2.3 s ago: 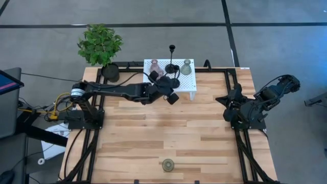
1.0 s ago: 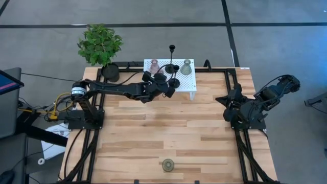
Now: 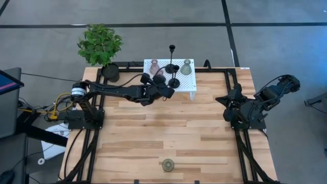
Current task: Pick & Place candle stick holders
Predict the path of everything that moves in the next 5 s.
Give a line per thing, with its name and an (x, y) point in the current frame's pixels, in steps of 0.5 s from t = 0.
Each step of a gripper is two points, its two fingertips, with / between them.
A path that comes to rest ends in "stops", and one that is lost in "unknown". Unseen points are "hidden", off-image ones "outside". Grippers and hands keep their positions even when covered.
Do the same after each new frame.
robot's left gripper: (163, 77)/(163, 77) (165, 84)/(165, 84) (152, 90)/(152, 90) (137, 104)/(137, 104) (128, 101)/(128, 101) (126, 97)/(126, 97) stops
robot's right gripper: (216, 99)/(216, 99) (215, 99)/(215, 99) (204, 101)/(204, 101) (185, 96)/(185, 96) (178, 91)/(178, 91) (177, 84)/(177, 84) (178, 90)/(178, 90) (179, 87)/(179, 87) (175, 86)/(175, 86) (174, 87)/(174, 87) (181, 92)/(181, 92)

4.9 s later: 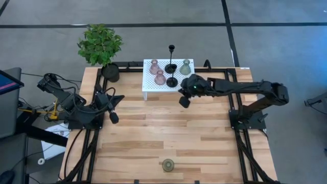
green glass candle holder: (168, 165) (168, 165) (168, 165) (168, 165) (168, 165) (168, 165) (168, 165) (168, 165) (168, 165) (172, 162) (178, 157)
robot's left gripper: (124, 96)/(124, 96) (124, 96)/(124, 96) (124, 96)/(124, 96) (128, 110)/(128, 110) (137, 121)/(137, 121) (152, 149)/(152, 149) (158, 161)/(158, 161) (162, 165)/(162, 165) (161, 168)/(161, 168) (167, 170)/(167, 170) (177, 161)/(177, 161)
robot's right gripper: (178, 91)/(178, 91) (187, 92)/(187, 92) (188, 110)/(188, 110) (175, 132)/(175, 132) (176, 147)/(176, 147) (176, 133)/(176, 133) (177, 128)/(177, 128) (177, 126)/(177, 126) (176, 122)/(176, 122) stops

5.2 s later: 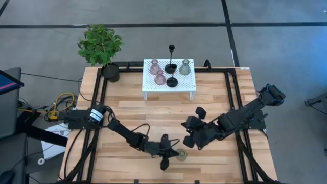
green glass candle holder: (181, 155) (181, 154) (182, 153) (182, 153) (182, 153) (182, 153) (182, 150) (182, 133) (181, 116) (187, 93) (187, 86)
robot's left gripper: (179, 156)/(179, 156) (179, 155)/(179, 155) (162, 141)/(162, 141) (156, 135)/(156, 135) (155, 135)/(155, 135) (155, 136)/(155, 136) (155, 137)/(155, 137) (155, 137)/(155, 137) (154, 140)/(154, 140) (155, 137)/(155, 137) (157, 132)/(157, 132)
robot's right gripper: (181, 124)/(181, 124) (189, 139)/(189, 139) (186, 146)/(186, 146) (185, 149)/(186, 147) (183, 153)/(186, 147) (183, 151)/(186, 147) (184, 152)/(185, 151) (186, 144)/(187, 144) (185, 113)/(185, 112) (191, 87)/(191, 86) (190, 82)/(190, 82)

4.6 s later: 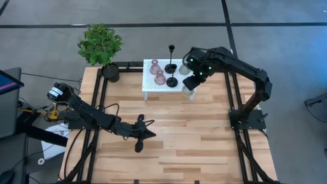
green glass candle holder: (188, 89) (187, 86) (187, 85) (187, 83) stops
robot's left gripper: (156, 136)/(156, 136) (157, 131)/(157, 131) (157, 128)/(157, 128) (157, 128)/(157, 128) (157, 128)/(157, 128) (157, 128)/(157, 129) (157, 129)/(157, 129) (152, 127)/(152, 127) (130, 123)/(130, 123) (142, 124)/(142, 124) (142, 105)/(142, 105)
robot's right gripper: (192, 85)/(192, 84) (190, 82)/(190, 81) (191, 74)/(191, 73) (191, 75)/(191, 75) (188, 78)/(189, 77) (187, 77)/(190, 75) (187, 69)/(189, 68) (195, 70)/(195, 70) (199, 79)/(199, 79) (207, 85)/(207, 85) (210, 94)/(210, 94)

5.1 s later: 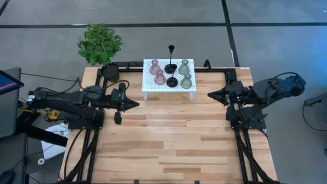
robot's left gripper: (140, 104)/(140, 104) (128, 99)/(128, 99) (127, 96)/(127, 96) (127, 95)/(127, 95) (127, 95)/(127, 95) (127, 96)/(127, 96) (117, 97)/(117, 97) (117, 99)/(117, 99) (127, 110)/(127, 110) (131, 114)/(131, 114) (131, 114)/(131, 114)
robot's right gripper: (208, 95)/(208, 95) (207, 96)/(207, 96) (207, 97)/(207, 97) (214, 97)/(214, 97) (207, 105)/(207, 105) (205, 110)/(205, 110) stops

